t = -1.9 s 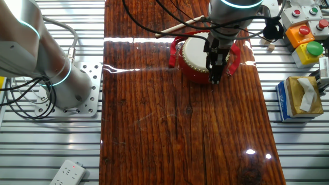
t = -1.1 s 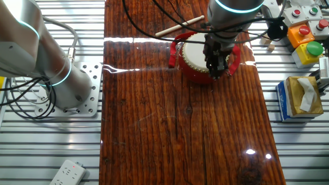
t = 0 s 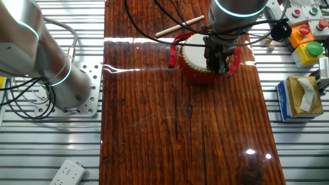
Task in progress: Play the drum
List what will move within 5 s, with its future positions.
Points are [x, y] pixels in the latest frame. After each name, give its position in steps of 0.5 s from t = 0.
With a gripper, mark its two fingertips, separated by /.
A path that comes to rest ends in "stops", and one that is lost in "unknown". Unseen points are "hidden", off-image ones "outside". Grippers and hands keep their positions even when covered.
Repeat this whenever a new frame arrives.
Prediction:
gripper: [210, 69]/[210, 69] [211, 69]/[211, 69] [211, 68]/[211, 68] [211, 68]/[211, 68] [210, 68]/[210, 68] [211, 68]/[211, 68] [210, 64]/[210, 64] [207, 42]/[207, 42] [204, 20]/[205, 24] [200, 13]/[202, 20] [198, 12]/[201, 26]

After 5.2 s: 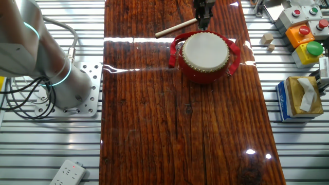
gripper: [197, 10]/[201, 28] [206, 9]/[207, 21] [226, 6]/[226, 6] [213, 13]/[213, 13] [204, 16]/[204, 16] [205, 16]/[205, 16] [205, 16]/[205, 16] [205, 16]/[205, 16] [199, 19]/[199, 19] [187, 20]/[187, 24] [177, 15]/[179, 28]

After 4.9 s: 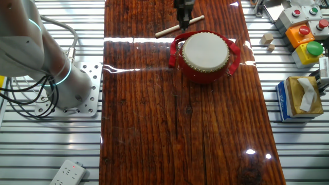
gripper: [178, 16]/[180, 28] [174, 19]/[176, 29] [172, 22]/[174, 31] [171, 23]/[173, 31] [172, 26]/[173, 28] [172, 27]/[172, 27] [172, 27]/[172, 27] [172, 25]/[172, 25] [170, 24]/[170, 25] [168, 24]/[171, 31] [167, 25]/[170, 33]

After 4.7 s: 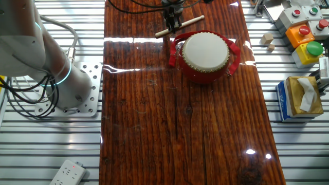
wooden drumstick: [179, 26] [179, 26] [180, 26] [181, 24] [182, 23] [181, 21] [179, 19] [178, 18] [179, 17] [181, 15] [181, 15]
gripper: [167, 24]/[171, 33] [167, 26]/[170, 34] [166, 28]/[169, 36] [167, 30]/[168, 34] [168, 27]/[169, 30] [164, 23]/[165, 26] [164, 23]/[165, 25] [164, 22]/[165, 24] [165, 20]/[166, 23] [167, 17]/[167, 19] [166, 15]/[167, 18]

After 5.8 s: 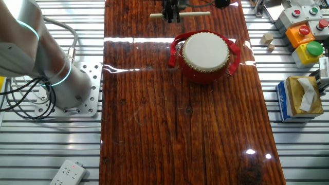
wooden drumstick: [180, 15] [178, 16] [175, 22] [178, 27] [177, 29] [175, 33] [174, 37] [173, 40] [174, 44] [175, 51] [175, 43]
gripper: [165, 16]/[165, 19] [163, 18]/[163, 21] [159, 24]/[160, 27] [162, 29]/[163, 32] [161, 31]/[162, 34] [159, 37]/[159, 40] [157, 41]/[158, 44] [157, 41]/[157, 44] [157, 41]/[157, 44] [160, 48]/[160, 51] [159, 43]/[159, 46]

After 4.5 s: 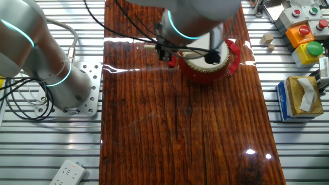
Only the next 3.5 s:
wooden drumstick: [175, 51] [175, 43] stops

